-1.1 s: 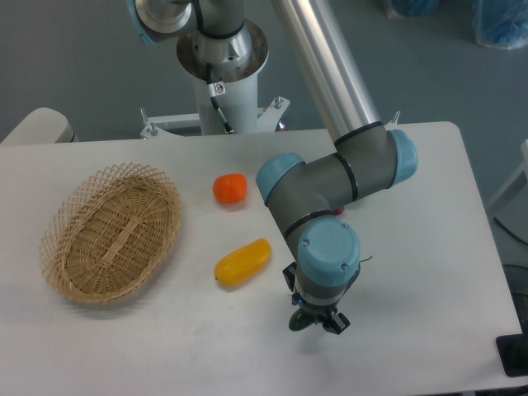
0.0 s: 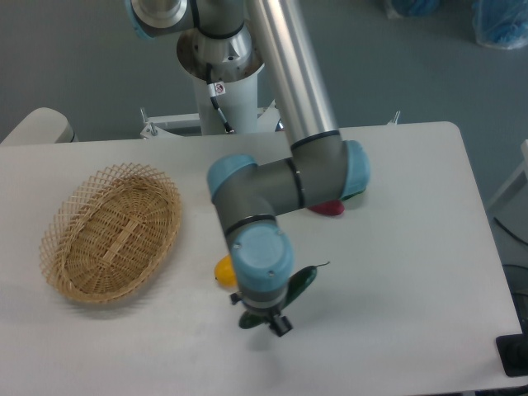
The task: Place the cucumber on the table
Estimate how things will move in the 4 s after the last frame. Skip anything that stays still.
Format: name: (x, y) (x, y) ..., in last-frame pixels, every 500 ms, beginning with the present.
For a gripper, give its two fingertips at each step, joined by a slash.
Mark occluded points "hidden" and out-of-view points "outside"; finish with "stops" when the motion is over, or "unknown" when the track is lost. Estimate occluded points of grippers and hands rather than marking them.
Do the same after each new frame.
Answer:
dark green cucumber: (279, 299) (232, 305) (198, 314) (195, 309) (193, 305) stops
black robot gripper: (278, 329)/(259, 304) (219, 337)/(205, 309) (179, 344)/(172, 316) (180, 350)/(169, 313) (181, 355)/(166, 309) (195, 360)/(173, 306) (247, 351)/(220, 301) (299, 342)/(267, 295) (340, 335)/(304, 291)

